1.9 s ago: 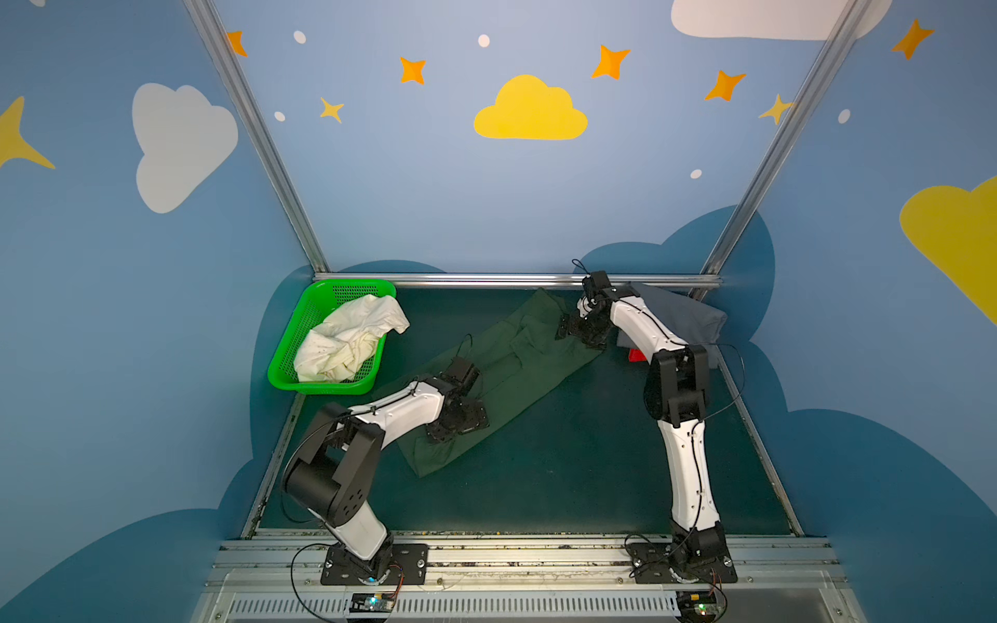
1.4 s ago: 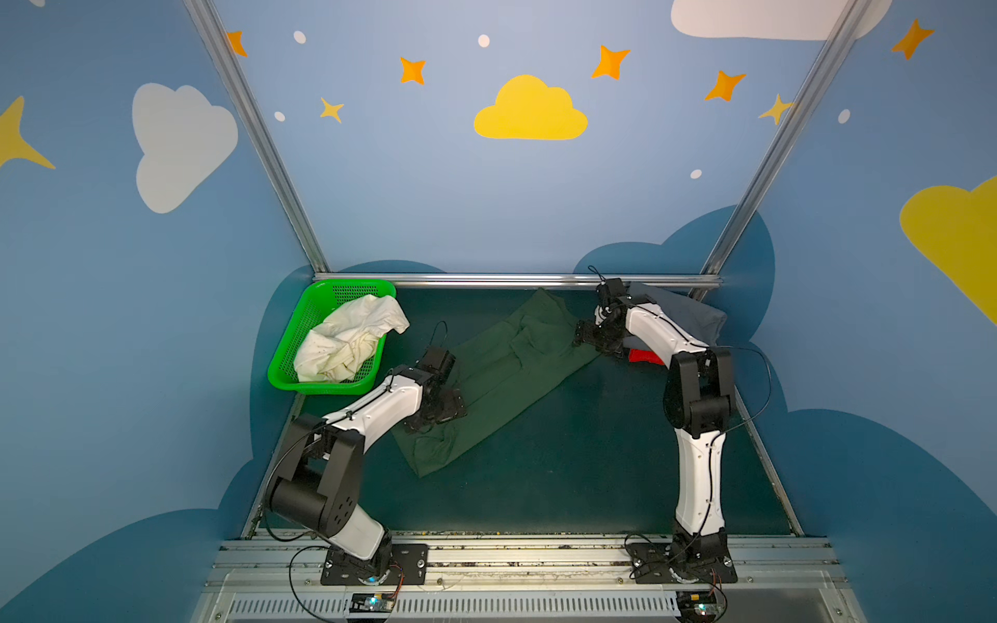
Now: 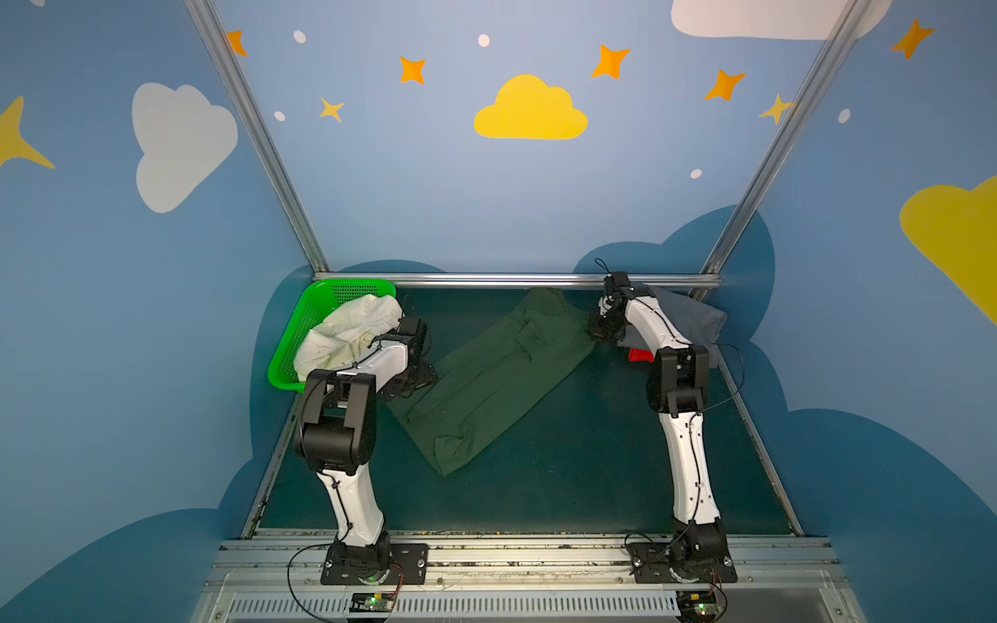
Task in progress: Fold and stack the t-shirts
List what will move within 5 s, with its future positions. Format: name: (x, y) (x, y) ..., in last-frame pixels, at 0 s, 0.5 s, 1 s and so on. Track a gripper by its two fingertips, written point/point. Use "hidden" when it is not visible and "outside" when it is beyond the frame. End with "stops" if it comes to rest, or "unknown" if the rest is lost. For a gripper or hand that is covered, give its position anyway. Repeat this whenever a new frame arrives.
dark green t-shirt: (491, 378) (495, 383) (500, 388) (505, 390) (511, 394) (516, 399) (516, 402) (513, 404) stops
left gripper: (432, 364)/(436, 380) (435, 379)/(438, 394) (439, 394)/(440, 407) (449, 409)/(450, 419) (467, 425)/(468, 434) (474, 441)/(474, 449) (470, 444)/(470, 452) (474, 408)/(475, 421) (477, 372)/(480, 389) (481, 335)/(486, 357) (489, 314)/(496, 333)
right gripper: (592, 318)/(589, 333) (587, 316)/(581, 332) (582, 314)/(573, 331) (586, 324)/(577, 343) (582, 337)/(573, 359) (570, 326)/(561, 346) (564, 313)/(556, 333) (574, 327)/(566, 347) (585, 341)/(575, 361) (593, 358)/(581, 378) (590, 373)/(575, 393)

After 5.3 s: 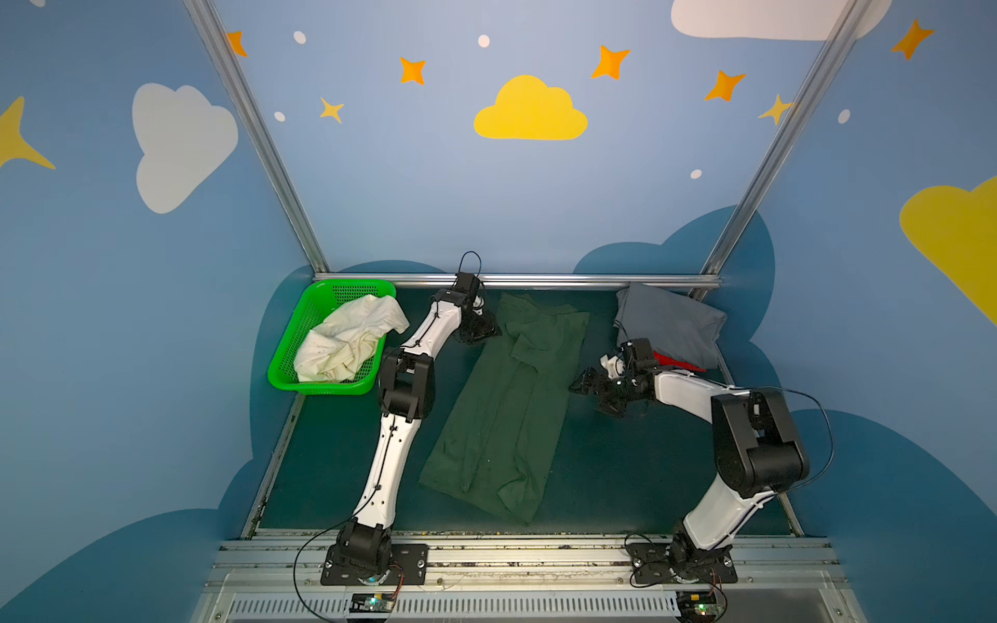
dark green t-shirt: (508, 408) (508, 408) (489, 395) (478, 388) stops
left gripper: (494, 315)/(502, 333) (502, 318)/(506, 335) (472, 316)/(474, 327) (451, 313)/(454, 326) (447, 313)/(452, 332) (435, 377)/(444, 395) (432, 412)/(441, 430) (432, 433)/(441, 452) (431, 435)/(440, 454) (432, 440)/(438, 457) (441, 445)/(444, 453)
right gripper: (586, 371)/(570, 389) (583, 368)/(567, 386) (580, 374)/(563, 394) (572, 392)/(556, 413) (561, 414)/(548, 438) (551, 431)/(541, 454) (542, 437)/(533, 459) (533, 438)/(523, 459) (530, 441)/(523, 465) (529, 447)/(524, 469) (532, 457)/(529, 469)

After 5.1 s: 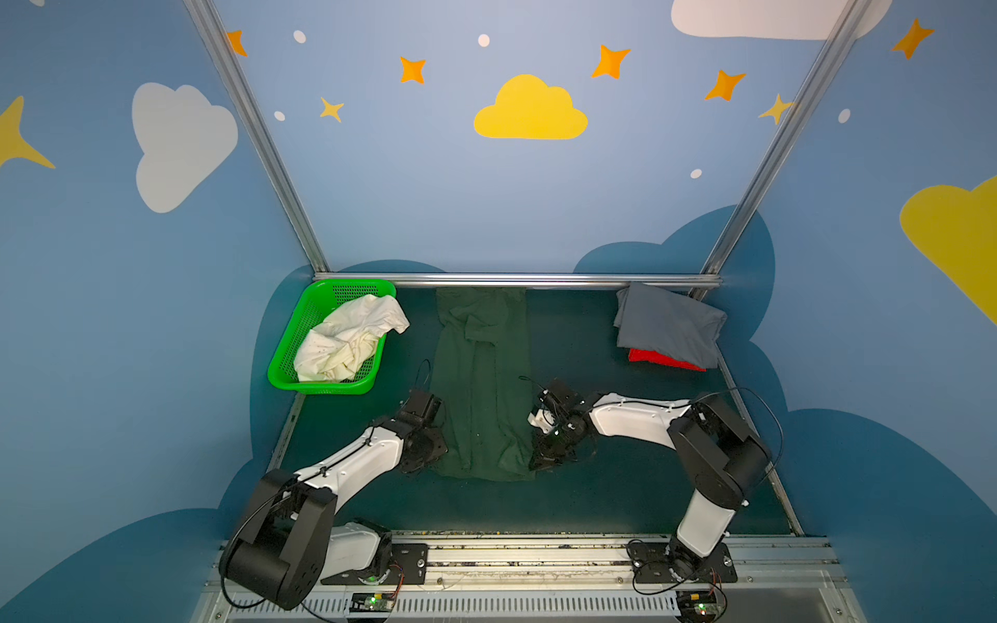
dark green t-shirt: (481, 388) (484, 387) (486, 380) (484, 366) (484, 361) (484, 357) (484, 354) (484, 350) stops
left gripper: (442, 445)/(446, 452) (448, 444)/(450, 451) (450, 431)/(452, 437) (448, 402)/(449, 408) (450, 389)/(451, 395) (447, 381)/(448, 386) (444, 372)/(446, 377) (442, 359)/(444, 364) (445, 345)/(446, 350) (446, 327)/(448, 337) (447, 310)/(450, 330)
right gripper: (533, 459)/(530, 469) (537, 450)/(534, 457) (536, 435)/(533, 441) (531, 414)/(527, 420) (528, 396)/(525, 402) (528, 383)/(525, 389) (528, 369)/(525, 375) (529, 355)/(526, 361) (530, 345)/(527, 351) (531, 333)/(525, 343) (537, 321)/(525, 341)

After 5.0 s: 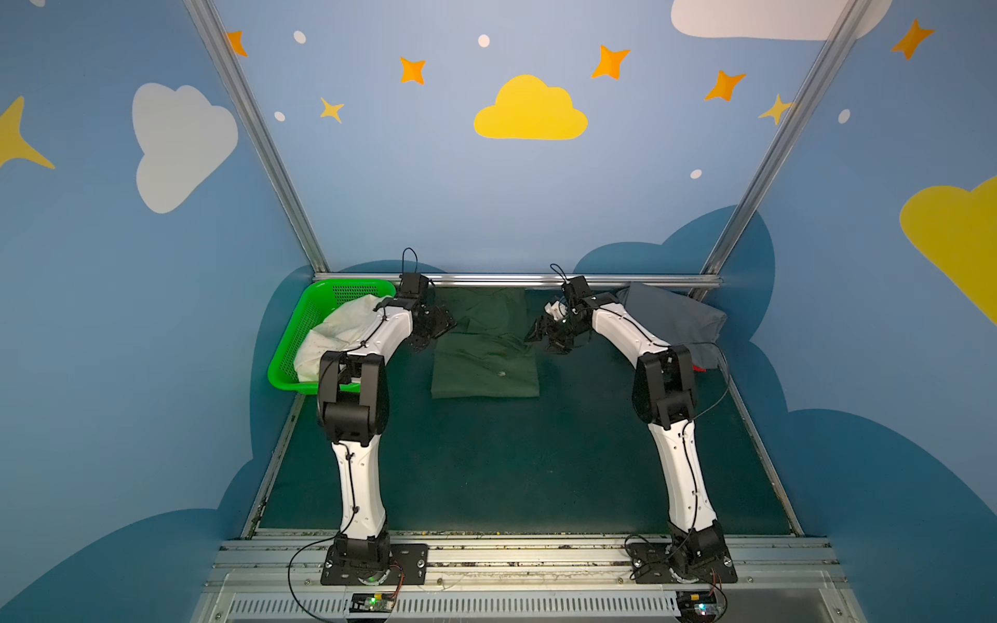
left gripper: (447, 310)/(450, 330) (447, 332)/(455, 349) (437, 365)/(446, 383) (433, 373)/(444, 389) (433, 371)/(446, 385) (432, 371)/(446, 383) (431, 373)/(444, 385) (433, 377)/(441, 389) (437, 383)/(442, 391) (438, 386)/(442, 391) (440, 395)/(444, 401)
right gripper: (537, 321)/(525, 341) (544, 329)/(533, 349) (542, 356)/(530, 377) (541, 362)/(528, 383) (540, 360)/(525, 379) (538, 358)/(523, 376) (538, 359)/(522, 377) (539, 361)/(523, 378) (538, 360)/(523, 377) (534, 375)/(526, 384) (534, 383)/(529, 390)

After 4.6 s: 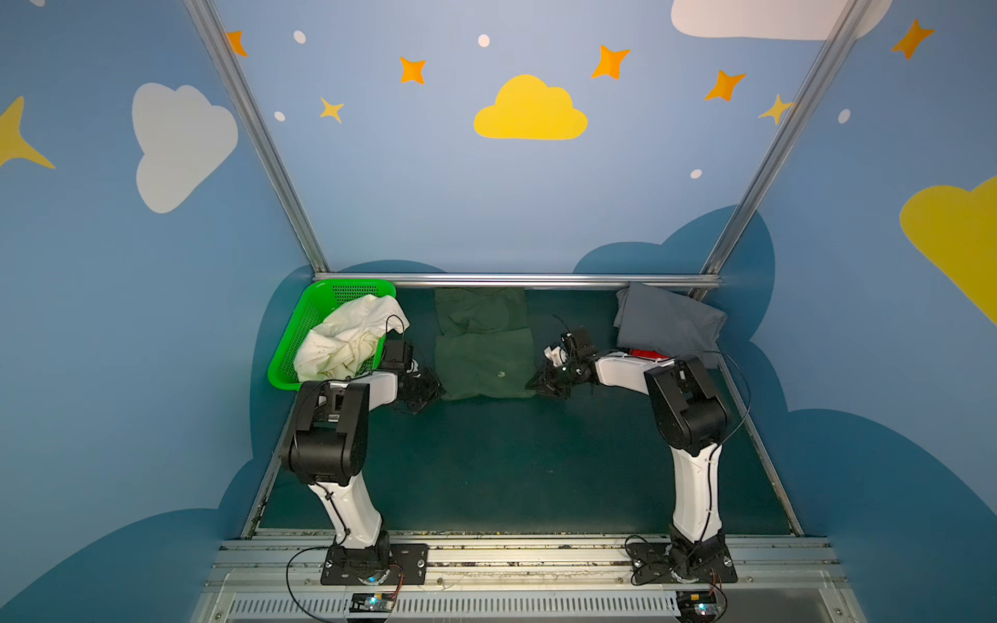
dark green t-shirt: (483, 344) (480, 349) (484, 354) (489, 358) (491, 360) (493, 363) (495, 368) (495, 374) (492, 386) stops
left gripper: (438, 386)/(442, 391) (441, 397)/(444, 403) (444, 402)/(447, 408) (446, 405)/(449, 411) (446, 403)/(450, 409) (447, 403)/(450, 409) (447, 407)/(450, 413) (446, 410)/(448, 416) (442, 416)/(444, 422) (444, 395)/(445, 401) (445, 374)/(447, 381)
right gripper: (533, 378)/(527, 386) (534, 385)/(530, 391) (539, 391)/(534, 397) (542, 400)/(539, 407) (544, 401)/(540, 407) (546, 404)/(542, 410) (548, 408)/(545, 414) (550, 411)/(547, 417) (551, 411)/(548, 417) (550, 388)/(547, 395) (549, 366)/(546, 372)

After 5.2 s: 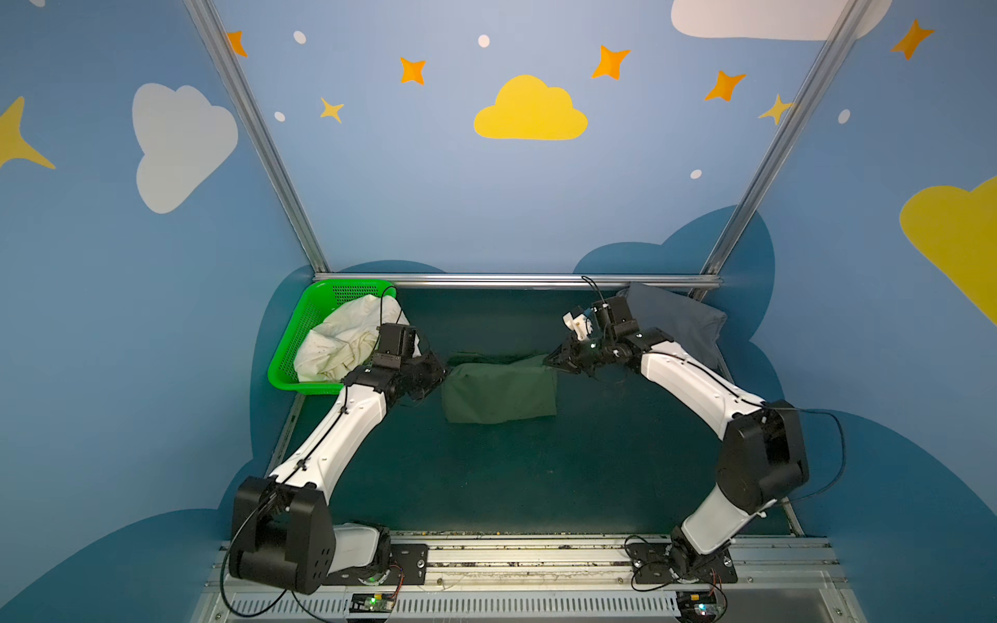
dark green t-shirt: (498, 386) (502, 371) (502, 359) (502, 357) (502, 357) (502, 357) (502, 356) (519, 349) (560, 332) (596, 317) (631, 305)
left gripper: (446, 366)/(447, 372) (451, 343)/(453, 350) (454, 324)/(456, 332) (447, 310)/(454, 324) (449, 318)/(461, 332) stops
right gripper: (548, 357)/(545, 363) (545, 331)/(541, 337) (546, 320)/(540, 328) (560, 310)/(547, 326) (550, 320)/(537, 338) (543, 327)/(534, 346) (540, 339)/(534, 351) (551, 326)/(547, 336) (583, 304)/(580, 313) (618, 289)/(614, 297) (656, 276)/(651, 284)

